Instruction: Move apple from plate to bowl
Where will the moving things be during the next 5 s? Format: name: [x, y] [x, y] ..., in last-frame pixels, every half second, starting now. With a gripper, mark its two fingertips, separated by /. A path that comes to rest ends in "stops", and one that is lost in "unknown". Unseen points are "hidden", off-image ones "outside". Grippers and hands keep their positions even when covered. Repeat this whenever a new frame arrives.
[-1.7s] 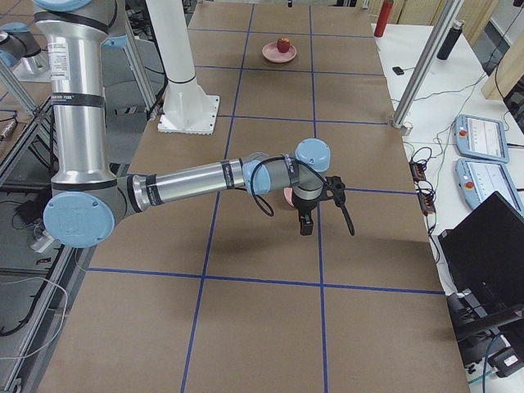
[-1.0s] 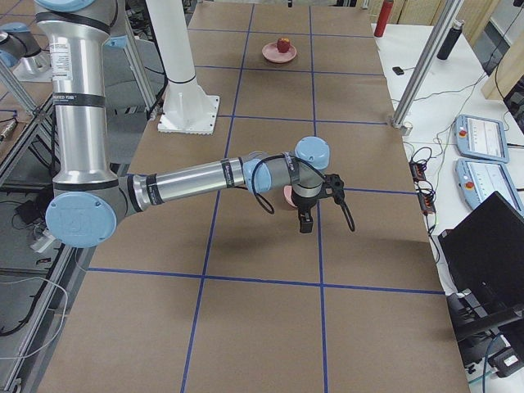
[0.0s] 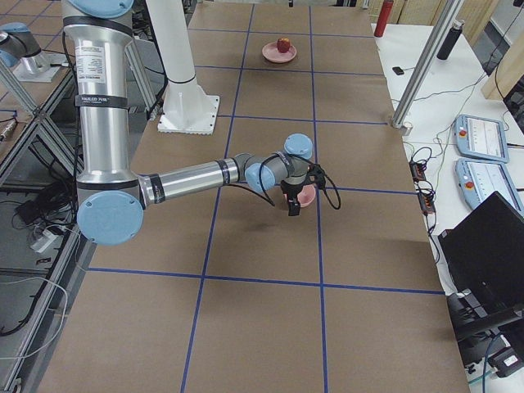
small pink bowl: [300, 195] [300, 195] [302, 181] [305, 164] [308, 148] [309, 131] [309, 113] [308, 111] [307, 113] hidden [307, 113]
robot's left gripper: outside/[291, 6] outside/[291, 5] outside/[291, 5] outside/[291, 5] outside/[290, 5] outside/[290, 5] outside/[290, 5] outside/[290, 6] outside/[290, 6] [293, 2]/[290, 9] [289, 17]/[288, 25]
robot's right gripper: [286, 194]/[291, 214] [293, 195]/[295, 215] [296, 200]/[296, 216] [294, 205]/[294, 206] [302, 169]/[302, 169] [308, 120]/[308, 121] [305, 115]/[305, 116] [303, 118]/[303, 119] [304, 116]/[301, 122] [309, 113]/[301, 130] [289, 165]/[286, 186]

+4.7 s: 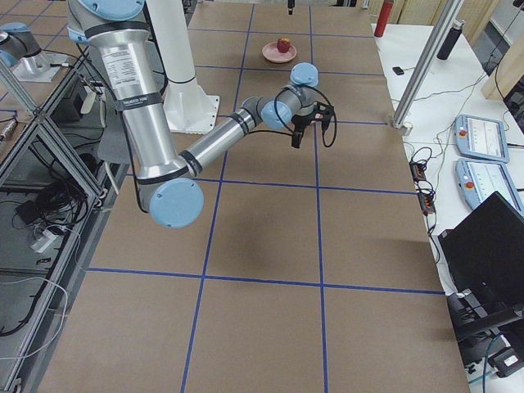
red apple: [283, 45] [283, 45] [283, 45] [283, 45] [283, 45] [286, 51] [289, 57] [294, 69] [303, 88] [310, 103] [308, 107]
robot's left gripper: [292, 6]/[290, 13] [287, 25]/[286, 32] [284, 36]/[283, 43] [284, 37]/[283, 44] [284, 38]/[283, 46] [283, 39]/[283, 46] [287, 41]/[287, 48] [294, 69]/[296, 78] [306, 89]/[310, 98] [309, 98]/[313, 107] [307, 101]/[310, 110]
robot's right gripper: [303, 127]/[297, 146] [283, 179]/[282, 201] [279, 186]/[278, 208] stops

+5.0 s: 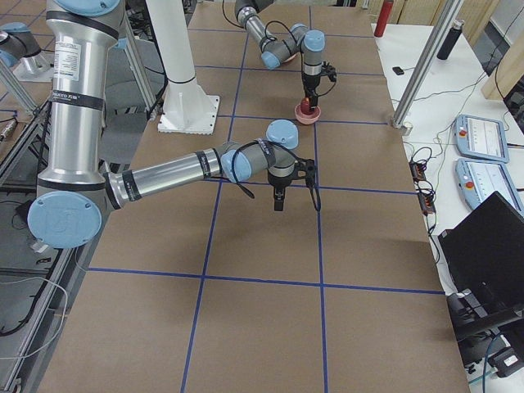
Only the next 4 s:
robot's left gripper: [307, 100]/[311, 110] [306, 100]/[311, 111] [302, 84]/[305, 95] [293, 39]/[290, 48] [295, 12]/[290, 19] [296, 6]/[291, 13] stops
robot's right gripper: [279, 186]/[279, 208] [279, 188]/[278, 210] [280, 189]/[279, 212] [280, 192]/[279, 214] [281, 201]/[281, 224] [283, 205]/[283, 229] [284, 203]/[284, 228] stops

